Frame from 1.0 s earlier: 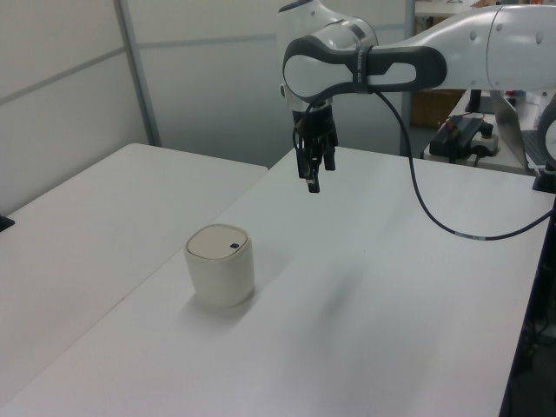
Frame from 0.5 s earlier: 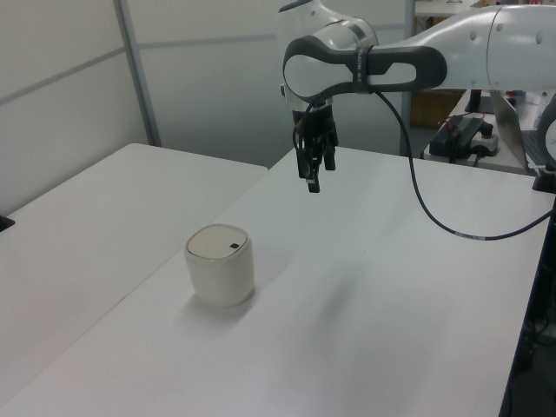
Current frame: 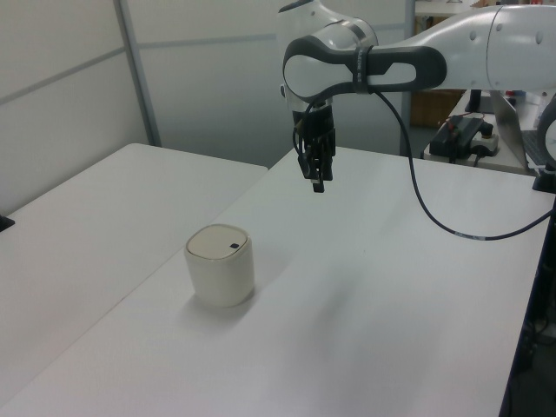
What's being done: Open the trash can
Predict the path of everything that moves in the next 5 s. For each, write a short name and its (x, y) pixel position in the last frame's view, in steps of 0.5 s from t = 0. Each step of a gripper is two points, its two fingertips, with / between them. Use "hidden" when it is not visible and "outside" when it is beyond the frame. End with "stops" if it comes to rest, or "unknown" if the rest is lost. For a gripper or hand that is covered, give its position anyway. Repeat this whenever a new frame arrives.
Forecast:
cream trash can lid: (217, 242) (217, 242) (217, 242) (217, 242) (217, 242) (217, 241) (196, 218) stops
gripper: (329, 181)/(320, 193) (322, 192)/(321, 192) (279, 203)/(279, 203) (244, 235)/(244, 235) (224, 246)/(224, 246) (227, 241)/(227, 241) (280, 191)/(278, 193) (323, 169)/(313, 185) (326, 164)/(311, 187) (329, 167)/(314, 190) (329, 168)/(315, 191)

